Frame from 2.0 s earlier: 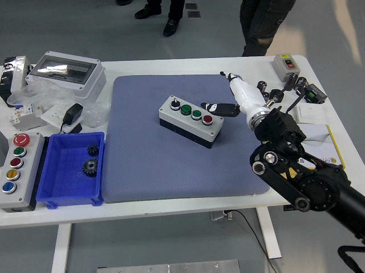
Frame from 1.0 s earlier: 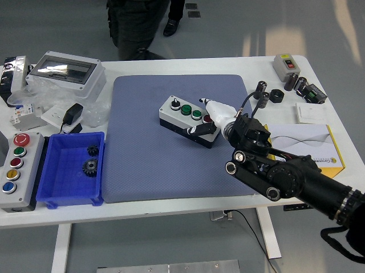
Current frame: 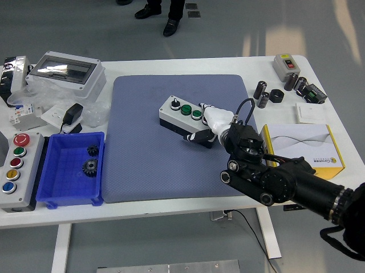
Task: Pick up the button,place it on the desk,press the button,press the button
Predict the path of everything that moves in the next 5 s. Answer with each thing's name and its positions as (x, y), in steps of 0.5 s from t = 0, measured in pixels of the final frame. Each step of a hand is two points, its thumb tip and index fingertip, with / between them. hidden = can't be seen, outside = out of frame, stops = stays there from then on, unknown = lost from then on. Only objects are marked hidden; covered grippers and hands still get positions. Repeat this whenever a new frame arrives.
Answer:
grey four-button control box: (191, 121) (192, 122) (189, 118) (187, 113) (188, 138) (188, 148) (192, 149) (193, 151) (193, 154) (190, 152) (191, 150)
white and black robot hand: (184, 138)/(200, 105) (189, 139)/(202, 105) (188, 135)/(200, 103) (189, 131)/(198, 97) (196, 156)/(192, 118) (195, 164)/(191, 128) (199, 165)/(196, 130) (200, 167)/(198, 132) (203, 167)/(196, 133) (206, 163)/(197, 130) (210, 158)/(201, 127)

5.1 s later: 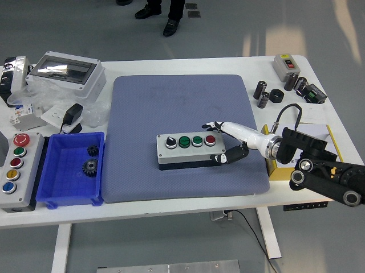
white and black robot hand: (210, 158)/(202, 126) (211, 155)/(203, 125) (212, 154)/(204, 122) (212, 155)/(205, 123) (213, 154)/(205, 123) (214, 151)/(206, 122) (224, 126)/(220, 95) (227, 126)/(219, 101) (221, 133)/(209, 123) (215, 144)/(204, 137) (216, 143)/(206, 138)

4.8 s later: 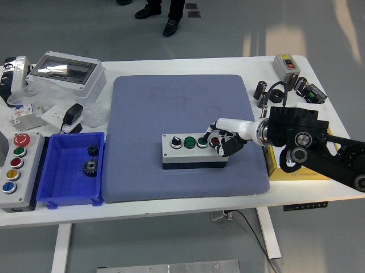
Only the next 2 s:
white and black robot hand: (214, 146)/(204, 140) (219, 137)/(208, 133) (240, 105)/(232, 92) (281, 83)/(279, 64) (302, 81)/(303, 64)

